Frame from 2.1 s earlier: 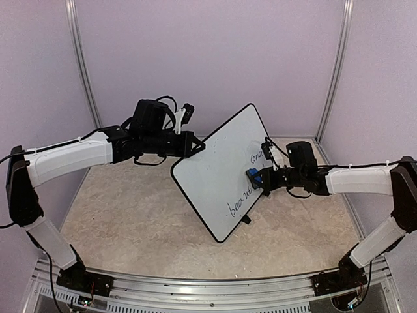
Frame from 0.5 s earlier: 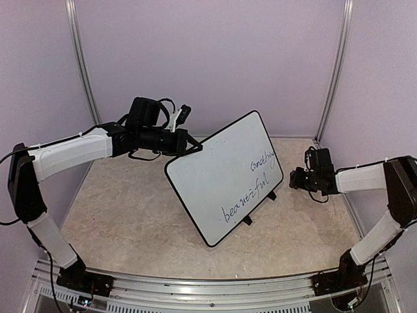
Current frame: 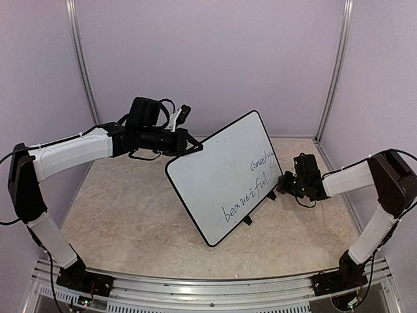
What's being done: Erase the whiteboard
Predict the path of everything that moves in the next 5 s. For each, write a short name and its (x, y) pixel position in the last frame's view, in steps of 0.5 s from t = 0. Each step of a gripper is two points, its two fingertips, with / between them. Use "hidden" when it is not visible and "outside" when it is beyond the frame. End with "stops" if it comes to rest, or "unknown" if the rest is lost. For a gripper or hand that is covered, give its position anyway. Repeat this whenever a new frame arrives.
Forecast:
blue eraser: (281, 185) (269, 190) (260, 197) (256, 177) (252, 160) (250, 169) (251, 180) (253, 179) (256, 176) (259, 183) (263, 187)
robot's right gripper: (279, 182)/(285, 185) (267, 188)/(273, 191) (258, 196)/(265, 198) (254, 177)/(261, 176) (249, 160)/(255, 159) (247, 169)/(253, 168) (248, 182)/(254, 181) (250, 189)/(256, 188) (255, 163)/(261, 162) (255, 179)/(261, 177) (260, 185)/(266, 184)

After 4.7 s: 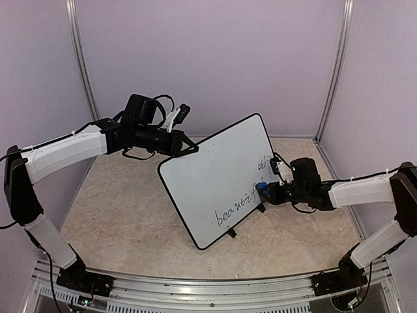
blue eraser: (263, 192) (263, 183) (264, 178) (266, 179) (267, 180) (265, 172) (266, 171) (268, 166) (268, 163) stops
robot's right gripper: (260, 192)/(266, 190) (261, 166)/(267, 165) (264, 184)/(270, 183) (265, 164)/(271, 164) (265, 179)/(271, 179) (263, 171)/(269, 171) (264, 171)/(270, 170) (268, 173)/(274, 173) (265, 162)/(271, 162) (270, 177)/(276, 177) (264, 158)/(270, 158)

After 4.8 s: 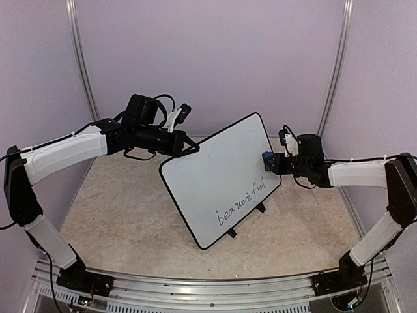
robot's right gripper: (266, 161)/(272, 161) (264, 170)/(269, 170) (260, 163)/(265, 163) (267, 160)/(272, 162) (271, 163)/(276, 165) (258, 156)/(264, 156) (258, 155)/(263, 156) (267, 164)/(271, 165) (271, 171)/(275, 173) (265, 158)/(270, 160) (264, 159)/(270, 160)

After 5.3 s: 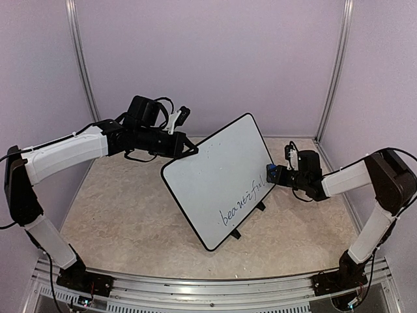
blue eraser: (272, 173) (266, 155) (266, 157) (271, 178) (272, 175) (273, 172) (270, 163) (266, 148) (267, 155) (270, 176) (269, 190)
robot's right gripper: (268, 172)/(274, 174) (262, 154)/(268, 155) (262, 156)/(268, 157) (268, 177)/(273, 178) (265, 156)/(270, 157) (267, 163)/(272, 165) (269, 168)/(274, 170) (261, 141)/(266, 143) (264, 154)/(269, 156) (268, 171)/(273, 173) (266, 188)/(271, 189)

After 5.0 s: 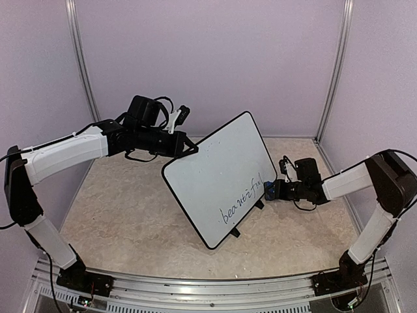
blue eraser: (269, 191) (269, 190) (262, 174) (266, 189) (264, 190) (265, 197) (259, 182) (255, 181) (253, 185) (259, 184) (266, 175)
robot's right gripper: (266, 190)/(271, 191) (265, 190)/(270, 191) (258, 171)/(263, 171) (266, 197)/(271, 197) (255, 174)/(261, 174) (262, 198)/(268, 197) (255, 180)/(261, 179) (252, 183)/(257, 182) (249, 185)/(255, 184) (257, 182)/(264, 182) (261, 175)/(268, 174)

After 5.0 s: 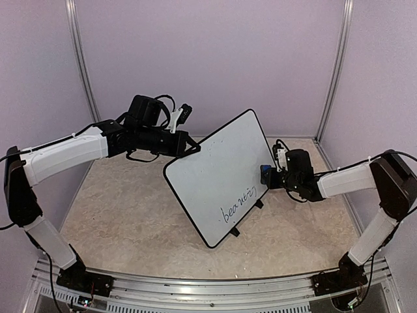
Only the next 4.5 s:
blue eraser: (266, 175) (255, 182) (240, 183) (241, 185) (257, 188) (250, 190) (237, 196) (223, 203) (220, 205) (239, 194)
robot's right gripper: (262, 174)/(268, 174) (251, 183)/(257, 181) (234, 185)/(240, 182) (239, 185)/(245, 183) (254, 188)/(260, 186) (245, 191)/(251, 188) (234, 198)/(241, 194) (217, 207)/(223, 202) (212, 212)/(218, 206) (239, 194)/(246, 191)

